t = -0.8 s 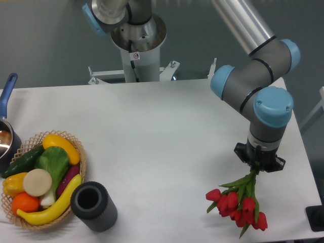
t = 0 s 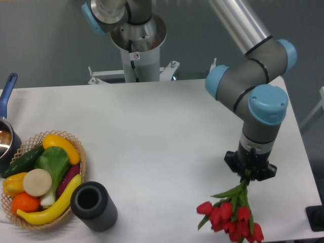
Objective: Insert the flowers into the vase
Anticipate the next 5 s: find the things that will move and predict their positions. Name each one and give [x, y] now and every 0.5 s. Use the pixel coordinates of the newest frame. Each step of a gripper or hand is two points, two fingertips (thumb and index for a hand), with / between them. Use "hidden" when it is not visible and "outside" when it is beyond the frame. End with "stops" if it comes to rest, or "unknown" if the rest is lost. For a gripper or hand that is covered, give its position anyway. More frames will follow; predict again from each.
red tulip bouquet: [233, 213] [209, 229] [165, 235] [121, 228] [80, 219] [56, 207] [32, 204] [27, 207] [26, 210] [31, 209] [37, 205]
gripper: [245, 178]/[243, 177] [222, 206]/[220, 206] [184, 219]/[181, 218] [140, 222]/[138, 221] [113, 220]/[110, 217] [90, 207]/[85, 202] [65, 208]/[60, 202] [57, 211]/[52, 205] [55, 214]/[51, 208] [61, 214]/[57, 208] [68, 207]/[65, 200]

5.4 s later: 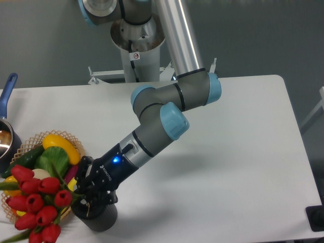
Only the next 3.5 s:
red tulip bouquet: [40, 203] [43, 203] [49, 204] [54, 202] [59, 201] [63, 200] [63, 198] [72, 163]
dark gray cylindrical vase: [94, 207] [93, 207] [91, 208] [92, 208] [93, 207] [94, 207] [95, 205] [100, 177]
human hand: outside outside outside outside outside outside [84, 222]/[118, 207] [89, 194]/[121, 181]
gripper: [73, 206]/[68, 198] [77, 207]/[71, 195] [80, 204]/[73, 192] [89, 200]/[79, 183] [114, 193]/[95, 166] [166, 176]/[139, 153] [220, 165]/[189, 148] [259, 163]/[228, 154]

